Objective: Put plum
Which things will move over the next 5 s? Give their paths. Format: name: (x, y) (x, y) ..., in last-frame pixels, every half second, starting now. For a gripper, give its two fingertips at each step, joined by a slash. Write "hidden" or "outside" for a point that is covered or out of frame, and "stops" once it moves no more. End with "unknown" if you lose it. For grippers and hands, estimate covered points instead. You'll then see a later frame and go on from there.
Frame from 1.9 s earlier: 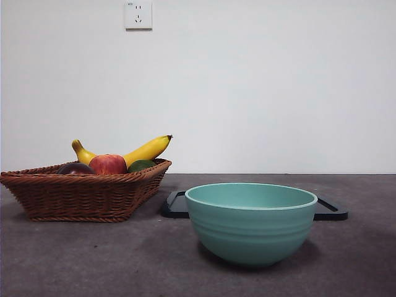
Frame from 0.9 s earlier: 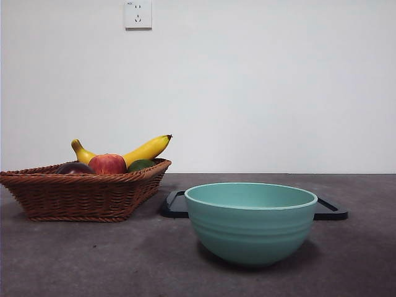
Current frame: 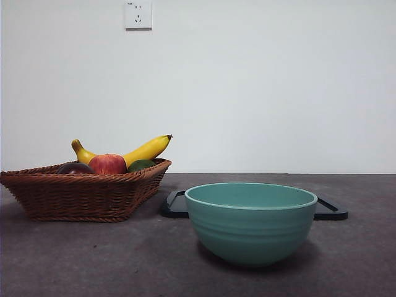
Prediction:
dark red plum: (75, 179) (75, 179) (75, 179) (75, 179) (75, 179) (75, 179) (75, 179) (75, 179) (96, 134) (167, 99) (230, 158)
left gripper: outside (0, 40)/(4, 11) outside outside outside (48, 137)/(97, 125) (57, 172)/(102, 169) (58, 177)/(97, 176) (78, 134)/(116, 133) (148, 102)/(189, 93) (211, 160)/(255, 158)

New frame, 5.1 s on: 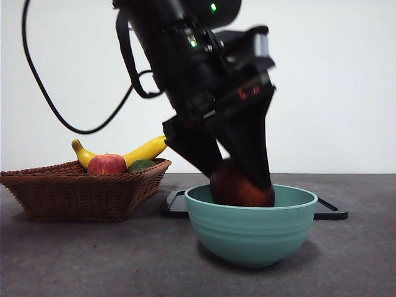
dark red plum: (242, 187) (253, 212) (256, 214) (256, 214) (256, 214) (256, 214) (256, 214) (256, 214) (258, 214) (255, 191) (251, 143)
teal bowl: (251, 224) (251, 224) (251, 224) (251, 224) (251, 224) (251, 224) (251, 224) (251, 224) (252, 224) (254, 200) (248, 149)
left gripper: (223, 187)/(269, 190) (235, 211)/(281, 216) (241, 181)/(289, 182) (174, 50)/(211, 29) (77, 11)/(114, 0) outside outside outside outside outside outside
right gripper: outside outside outside outside (394, 17)/(395, 56) (395, 17)/(395, 56) (342, 42)/(374, 81) (272, 140)/(313, 156) (283, 201)/(300, 201) (283, 185)/(294, 184) (274, 141)/(282, 142)

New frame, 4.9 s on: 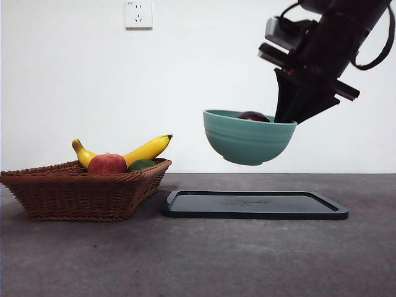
dark red plum: (252, 130) (249, 175) (246, 181) stops
teal bowl: (249, 137) (245, 180) (244, 187) stops
left gripper: outside outside outside outside outside outside outside outside (172, 43)/(210, 1) (210, 86)/(250, 61) (218, 133)/(258, 116)
right gripper: (277, 127)/(285, 129) (269, 174)/(276, 174) (266, 165)/(284, 169) (302, 10)/(323, 21) outside outside outside outside outside outside outside

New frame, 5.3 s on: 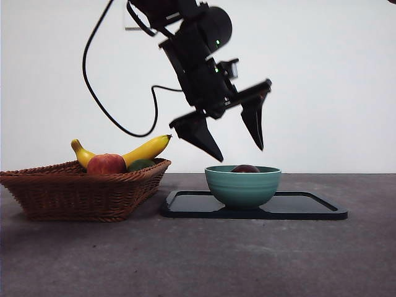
dark red plum: (246, 181) (246, 181) (248, 157) (220, 73) (136, 1) (94, 0) (87, 70) (86, 146) (86, 176) (85, 179) (85, 179)
left gripper: (222, 161)/(262, 150) (229, 177)/(266, 172) (232, 156)/(265, 153) (204, 72)/(235, 67) outside (69, 0)/(103, 0) (70, 68)/(103, 67) (71, 141)/(105, 141) (72, 171)/(106, 174) (69, 157)/(105, 158) (51, 98)/(89, 92)

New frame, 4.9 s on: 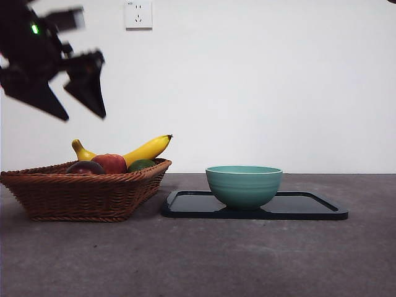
teal bowl: (244, 187) (244, 187) (244, 187) (244, 187) (244, 187) (245, 187) (249, 160) (259, 72) (265, 93) (260, 178) (256, 218)
left gripper: (67, 120)/(104, 118) (12, 43)/(52, 30) (0, 46)/(16, 22) stops
right gripper: outside (394, 24)/(395, 57) (392, 25)/(395, 58) (333, 50)/(368, 75) (273, 124)/(306, 136) (264, 172)/(288, 179) (275, 156)/(281, 157) (290, 70)/(298, 72) (300, 86)/(310, 88) (291, 166)/(303, 167) (286, 203)/(299, 202)

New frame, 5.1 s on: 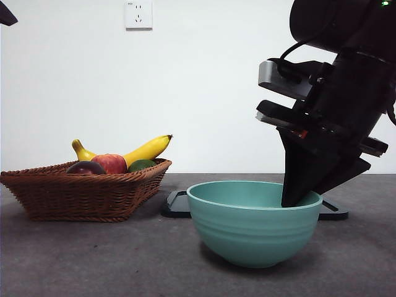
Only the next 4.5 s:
left gripper: (0, 46)/(16, 22) (0, 46)/(16, 22) (0, 46)/(16, 22) (0, 48)/(14, 23) (0, 40)/(11, 16) (0, 25)/(11, 0) outside outside outside outside
right gripper: (285, 207)/(298, 207) (275, 169)/(301, 176) (295, 59)/(318, 72) outside outside outside outside outside outside outside

